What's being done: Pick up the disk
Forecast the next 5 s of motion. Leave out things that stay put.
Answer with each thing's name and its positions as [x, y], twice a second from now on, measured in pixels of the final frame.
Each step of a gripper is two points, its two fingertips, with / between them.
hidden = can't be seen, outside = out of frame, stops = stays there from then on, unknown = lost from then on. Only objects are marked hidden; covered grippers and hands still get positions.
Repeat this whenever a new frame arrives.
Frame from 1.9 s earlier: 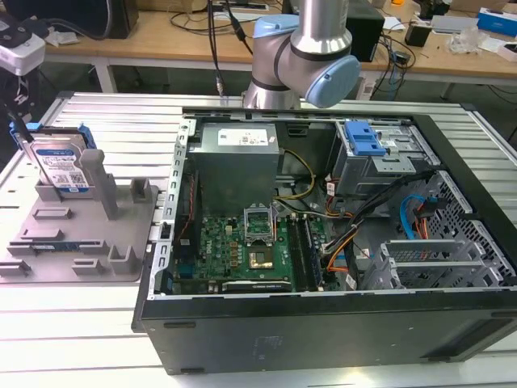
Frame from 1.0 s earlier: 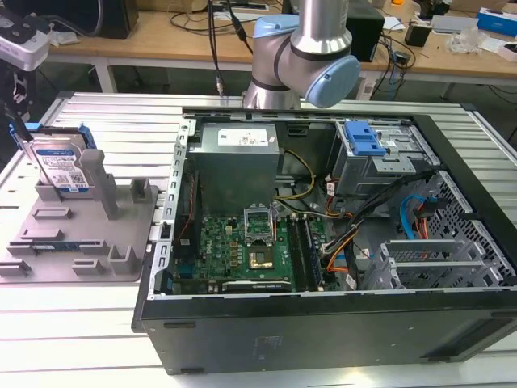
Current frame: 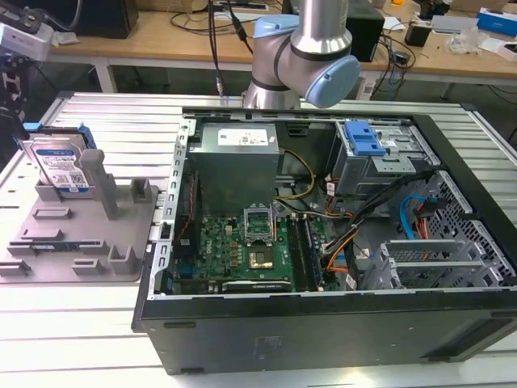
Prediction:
black robot gripper: [23, 140]/[31, 115] [20, 140]/[30, 114] [18, 140]/[29, 113] [17, 139]/[31, 112] [17, 139]/[34, 110] [18, 138]/[36, 108] [16, 134]/[35, 104] [13, 131]/[33, 100] [11, 127]/[31, 97] stops

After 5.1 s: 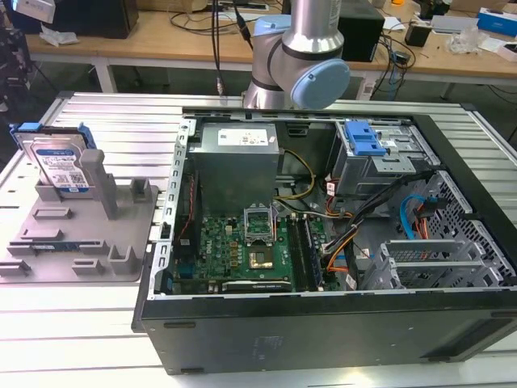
black robot gripper: [10, 124]/[31, 95] [11, 125]/[32, 96] [13, 127]/[33, 98] [15, 129]/[35, 100] [18, 132]/[36, 103] [19, 133]/[37, 105] [21, 135]/[39, 107] [23, 137]/[40, 109] [25, 139]/[42, 112] [26, 141]/[43, 114] [28, 143]/[44, 116]

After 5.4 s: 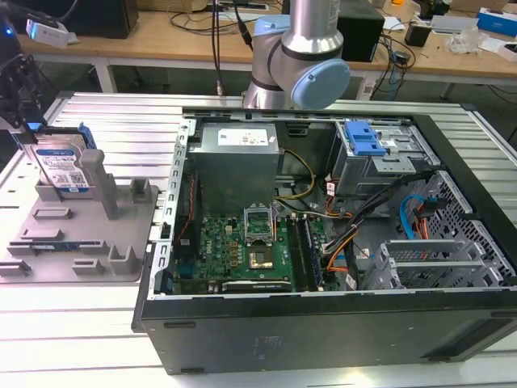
black robot gripper: [28, 144]/[44, 117] [29, 145]/[45, 119] [30, 146]/[46, 120] [31, 147]/[46, 121] [31, 148]/[46, 122] [32, 150]/[47, 124] [33, 151]/[47, 125] stops

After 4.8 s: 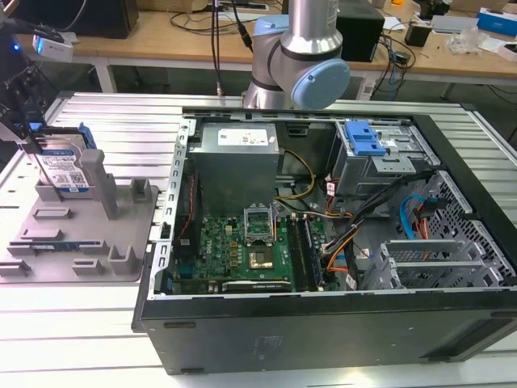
hard disk in blue caddy: [61, 162] [61, 162] [61, 161] [61, 161] [61, 161] [61, 161] [60, 159] [58, 153] [55, 148] [53, 142] [50, 137]
black robot gripper: [35, 154]/[49, 129] [35, 154]/[49, 130] [36, 152]/[46, 135] [37, 151]/[43, 141] [37, 151]/[43, 141] [37, 151]/[43, 141] [36, 149]/[41, 138] [32, 142]/[38, 131] [28, 135]/[34, 125] [24, 129]/[30, 118] [20, 122]/[27, 112]

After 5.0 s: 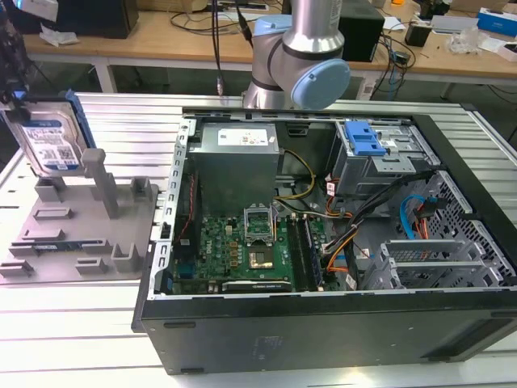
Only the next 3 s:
hard disk in blue caddy: [50, 137] [43, 122] [36, 103] [26, 81] [21, 68] [15, 54] [10, 42]
black robot gripper: [20, 122]/[27, 112] [11, 104]/[18, 93] outside outside outside outside outside

